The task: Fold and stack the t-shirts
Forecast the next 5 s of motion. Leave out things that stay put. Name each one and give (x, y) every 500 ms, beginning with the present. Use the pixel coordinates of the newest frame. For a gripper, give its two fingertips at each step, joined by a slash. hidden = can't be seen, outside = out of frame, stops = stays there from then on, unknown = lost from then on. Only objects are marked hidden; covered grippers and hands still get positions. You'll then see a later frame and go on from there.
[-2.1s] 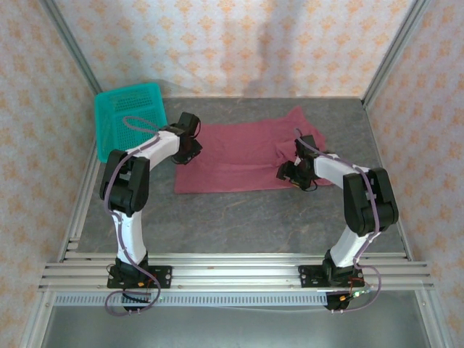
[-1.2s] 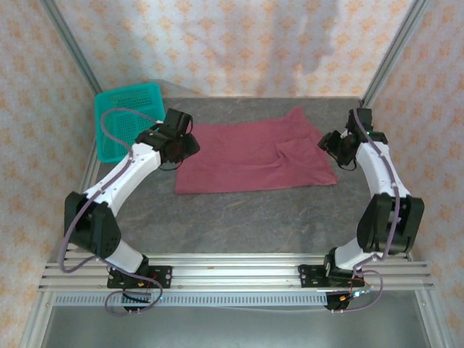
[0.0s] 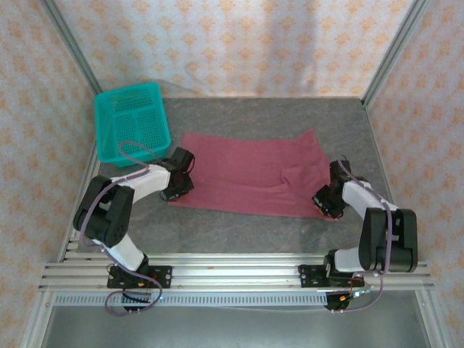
maroon t-shirt: (254, 176) (252, 188) (247, 197) (245, 200) stops
robot's left gripper: (181, 192)/(181, 191) (176, 209)/(177, 209) (170, 221)/(171, 220) (150, 179)/(168, 168) (156, 177)/(171, 171) (158, 162)/(172, 158) (160, 163)/(170, 160) (163, 163)/(163, 163) (172, 168)/(172, 168) (172, 166)/(172, 166) (169, 162)/(169, 162)
robot's right gripper: (320, 208)/(321, 209) (319, 220)/(320, 221) (321, 229)/(323, 230) (315, 172)/(329, 183) (301, 150)/(315, 156) (298, 149)/(312, 156) (298, 150)/(312, 156) (298, 147)/(312, 153) (291, 138)/(303, 144) (288, 143)/(289, 143) (296, 143)/(296, 143)

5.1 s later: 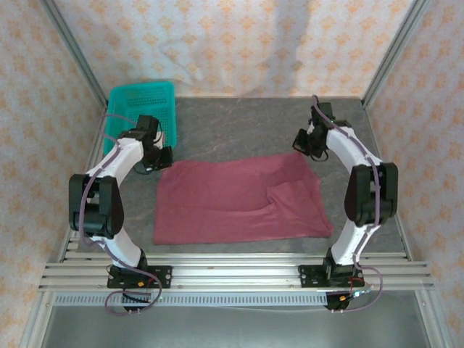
maroon t-shirt: (241, 200) (242, 210) (243, 212) (243, 212) (243, 212) (243, 212) (244, 209) (245, 202) (245, 196) (245, 200) (243, 209)
robot's left gripper: (168, 165)/(168, 165) (168, 209)/(168, 209) (168, 209)/(168, 209) (168, 209)/(168, 209) (168, 209)/(168, 209) (169, 208)/(169, 208) (168, 186)/(168, 186) (168, 164)/(168, 164) (168, 156)/(168, 156) (164, 168)/(164, 168) (160, 195)/(160, 195)
robot's right gripper: (298, 150)/(298, 150) (301, 202)/(303, 203) (306, 167)/(316, 175) (310, 185)/(316, 190) (309, 193)/(314, 197) (311, 193)/(312, 194) (316, 168)/(316, 168) (316, 138)/(316, 138) (313, 131)/(313, 131) (317, 141)/(317, 141) (317, 181)/(317, 181)

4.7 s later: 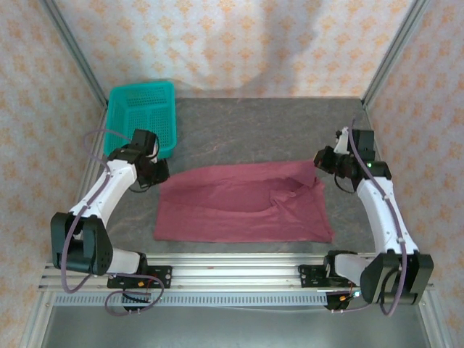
maroon t-shirt: (244, 203) (243, 212) stops
robot's left gripper: (163, 178)/(163, 178) (156, 200)/(156, 200) (152, 206)/(152, 206) (136, 197)/(150, 189) (174, 185)/(190, 182) (194, 178)/(213, 179) (184, 167)/(205, 169) (178, 167)/(200, 169) (176, 173)/(198, 175) (181, 178)/(202, 181) (188, 184)/(196, 184)
robot's right gripper: (317, 158)/(317, 158) (319, 187)/(319, 187) (320, 201)/(320, 201) (322, 201)/(330, 211) (298, 190)/(310, 199) (281, 190)/(291, 194) (279, 190)/(284, 192) (277, 189)/(277, 189) (267, 216)/(275, 219) (284, 202)/(294, 208) (307, 201)/(307, 201)

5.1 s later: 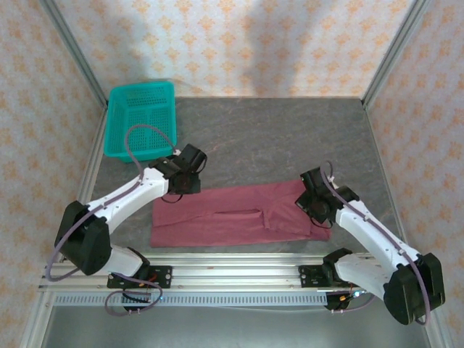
maroon t-shirt: (241, 213) (240, 208) (242, 196) (250, 180) (254, 181) stops
robot's left gripper: (187, 186)/(189, 186) (179, 200)/(179, 200) (180, 201)/(180, 201) (212, 211)/(212, 211) (242, 226)/(242, 226) (238, 215)/(243, 214) (216, 214)/(229, 210) (227, 242)/(234, 241) (233, 245)/(238, 244) (231, 245)/(237, 245) (226, 242)/(234, 241)
robot's right gripper: (307, 206)/(307, 206) (302, 214)/(302, 214) (300, 175)/(300, 175) (277, 122)/(277, 122) (238, 116)/(238, 116) (240, 96)/(244, 101) (275, 154)/(285, 161) (283, 229)/(294, 236) (280, 243)/(291, 248) (281, 244)/(288, 248) (286, 246)/(286, 246)

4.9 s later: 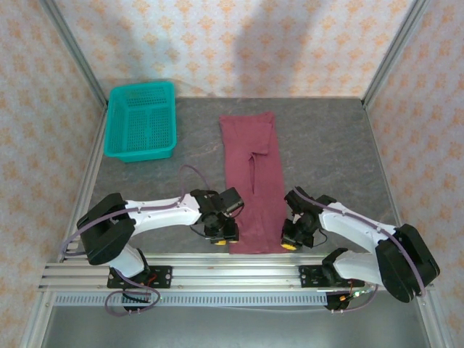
maroon t-shirt: (254, 183) (254, 183) (255, 182) (254, 178) (253, 165) (252, 160) (252, 157) stops
robot's left gripper: (226, 241)/(235, 241) (226, 245)/(234, 244) (238, 244)/(238, 244) (235, 232)/(235, 232) (231, 197)/(231, 197) (228, 175)/(228, 175) (226, 168)/(226, 168) (226, 164)/(226, 164) (224, 143)/(233, 139) (210, 156)/(224, 151) (217, 195)/(231, 189)
robot's right gripper: (285, 246)/(286, 246) (286, 246)/(286, 246) (286, 246)/(286, 246) (282, 228)/(282, 228) (279, 195)/(279, 195) (279, 169)/(279, 169) (277, 162)/(277, 162) (276, 159)/(276, 159) (271, 120)/(276, 128) (278, 140)/(287, 152) (281, 185)/(292, 195)

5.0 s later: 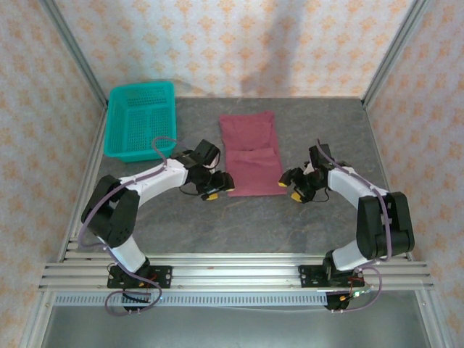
maroon t-shirt: (252, 154) (252, 154) (252, 154) (251, 164) (249, 174) (248, 183) (247, 179) (246, 174) (246, 171) (245, 169) (244, 165)
robot's left gripper: (218, 195)/(231, 189) (224, 194)/(236, 187) (231, 193)/(239, 188) (235, 187)/(235, 187) (226, 193)/(226, 193) (223, 213)/(223, 213) (226, 199)/(226, 199) (223, 182)/(223, 182) (221, 167)/(221, 167) (223, 160)/(223, 160) (216, 146)/(227, 139)
robot's right gripper: (281, 185)/(292, 195) (277, 185)/(287, 195) (278, 187)/(285, 195) (279, 186)/(279, 186) (277, 194)/(277, 194) (283, 212)/(283, 212) (279, 190)/(279, 190) (274, 164)/(274, 164) (273, 154)/(273, 154) (271, 148)/(271, 148) (263, 132)/(269, 137)

